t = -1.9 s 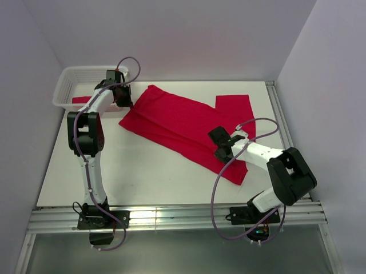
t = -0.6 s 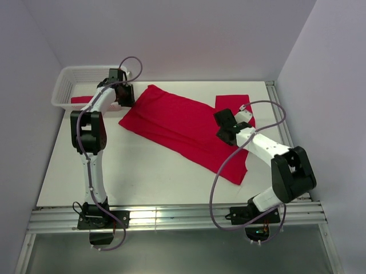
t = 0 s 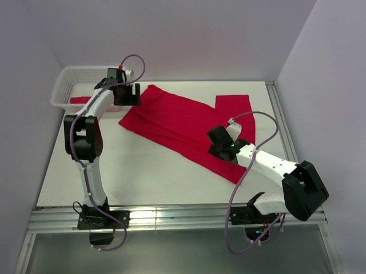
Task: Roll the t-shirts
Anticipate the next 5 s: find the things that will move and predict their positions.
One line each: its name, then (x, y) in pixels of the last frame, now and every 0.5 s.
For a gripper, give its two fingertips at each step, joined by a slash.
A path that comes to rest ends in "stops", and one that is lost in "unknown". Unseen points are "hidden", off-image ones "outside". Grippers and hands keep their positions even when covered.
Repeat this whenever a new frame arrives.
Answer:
red t-shirt: (194, 129) (194, 129) (194, 129) (194, 129) (194, 129) (194, 129) (194, 130) (190, 136) (184, 143) (179, 147) (178, 148)
robot's left gripper: (125, 104)/(140, 105) (121, 123)/(136, 127) (120, 123)/(135, 127) (119, 123)/(134, 125) (122, 124)/(136, 124) (125, 124)/(132, 124) (128, 125)/(128, 125) (118, 139)/(118, 139) (108, 161)/(108, 161) (97, 166)/(111, 174) (77, 155)/(96, 163)
robot's right gripper: (212, 150)/(218, 153) (208, 160)/(214, 162) (213, 166)/(219, 169) (225, 173)/(231, 179) (224, 176)/(231, 184) (228, 180)/(229, 181) (230, 180)/(230, 180) (232, 183)/(232, 183) (234, 185)/(234, 185) (232, 185)/(237, 188) (225, 173)/(236, 179)

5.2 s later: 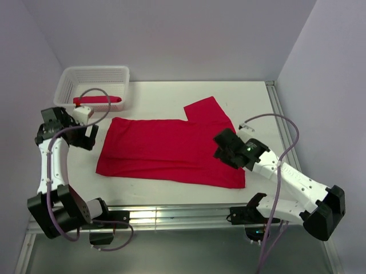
robot's left gripper: (75, 136)/(94, 143) (99, 126)/(113, 128) (108, 115)/(121, 117) (109, 114)/(120, 115) (110, 115)/(122, 118) (105, 107)/(118, 112) (103, 111)/(117, 116) (103, 114)/(116, 120) (102, 116)/(116, 122) (103, 122)/(116, 127) (103, 125)/(116, 128)
robot's right gripper: (218, 155)/(229, 161) (211, 118)/(221, 122) (214, 102)/(222, 105) (214, 96)/(222, 99) (212, 89)/(220, 93) (213, 92)/(219, 96) (211, 96)/(217, 99) (211, 98)/(214, 100) (212, 101)/(212, 101) (221, 96)/(221, 96) (219, 98)/(219, 98)

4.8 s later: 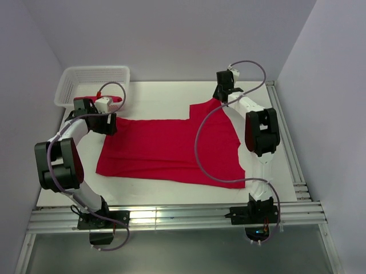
robot's left gripper: (103, 127)/(116, 131) (104, 123)/(117, 124) (100, 123)/(108, 121) (104, 124)/(112, 120) (109, 120)/(115, 118) (111, 120)/(112, 120) (111, 120)/(111, 120) (110, 119)/(110, 119) (108, 117)/(108, 117) (107, 118)/(107, 118) (106, 120)/(106, 120)
robot's right gripper: (219, 96)/(219, 96) (219, 93)/(219, 93) (218, 94)/(218, 94) (217, 93)/(217, 93) (217, 93)/(217, 93) (217, 92)/(217, 92) (217, 92)/(217, 92) (217, 92)/(217, 92) (219, 93)/(219, 93) (222, 99)/(222, 99) (227, 105)/(227, 105)

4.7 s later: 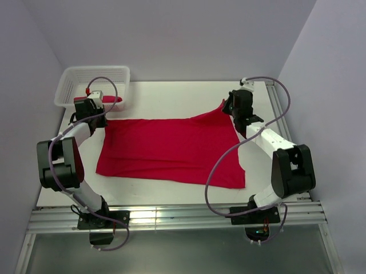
red t-shirt: (177, 150) (176, 151) (175, 152) (174, 154) (174, 156) stops
robot's left gripper: (106, 120)/(106, 120) (105, 120)/(105, 120) (103, 124)/(103, 124) (102, 129)/(102, 129) (101, 132)/(101, 132) (101, 136)/(101, 136) (103, 141)/(103, 141) (102, 143)/(102, 143) (93, 143)/(100, 144) (92, 132)/(103, 134) (104, 132)/(113, 134)
robot's right gripper: (225, 103)/(225, 103) (229, 104)/(229, 104) (232, 114)/(232, 114) (236, 119)/(236, 119) (236, 131)/(236, 131) (235, 138)/(235, 138) (232, 146)/(232, 146) (229, 155)/(229, 155) (228, 164)/(232, 167) (222, 152)/(227, 155) (208, 137)/(213, 138)

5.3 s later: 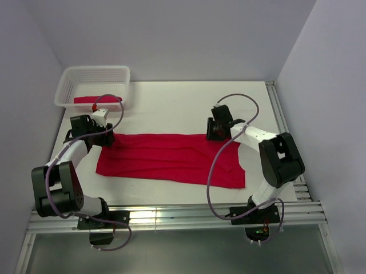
red t-shirt: (173, 158) (173, 158) (173, 158) (173, 158) (173, 158) (173, 158) (177, 153) (180, 149) (180, 139) (180, 134) (180, 133)
robot's left gripper: (105, 137)/(115, 139) (104, 134)/(114, 136) (104, 134)/(114, 136) (104, 134)/(114, 136) (104, 135)/(114, 137) (116, 125)/(126, 130) (135, 126)/(142, 129) (133, 130)/(141, 134) (130, 132)/(139, 135) (126, 138)/(136, 141) (128, 141)/(137, 145)
robot's right gripper: (207, 139)/(212, 139) (208, 142)/(208, 142) (201, 147)/(201, 147) (188, 159)/(194, 159) (199, 155)/(202, 155) (210, 169)/(210, 169) (214, 173)/(214, 173) (223, 158)/(223, 158) (226, 136)/(226, 136) (227, 118)/(227, 118) (229, 121)/(229, 121)

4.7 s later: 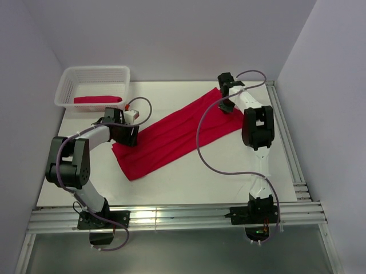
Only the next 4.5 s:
red t-shirt: (180, 134) (180, 133) (180, 133) (180, 130) (182, 131) (184, 136) (184, 151) (181, 153) stops
robot's left gripper: (127, 141)/(137, 144) (128, 141)/(138, 145) (128, 142)/(138, 146) (131, 145)/(139, 151) (150, 154)/(156, 163) (153, 165)/(156, 175) (156, 185)/(156, 196) (155, 181)/(155, 195) (136, 159)/(140, 173) (156, 116)/(165, 123)
robot's right gripper: (226, 114)/(226, 114) (233, 125)/(233, 125) (226, 133)/(226, 133) (225, 121)/(225, 121) (222, 113)/(222, 113) (229, 114)/(229, 114) (229, 114)/(229, 114) (214, 111)/(214, 111) (220, 108)/(223, 110) (215, 110)/(222, 115)

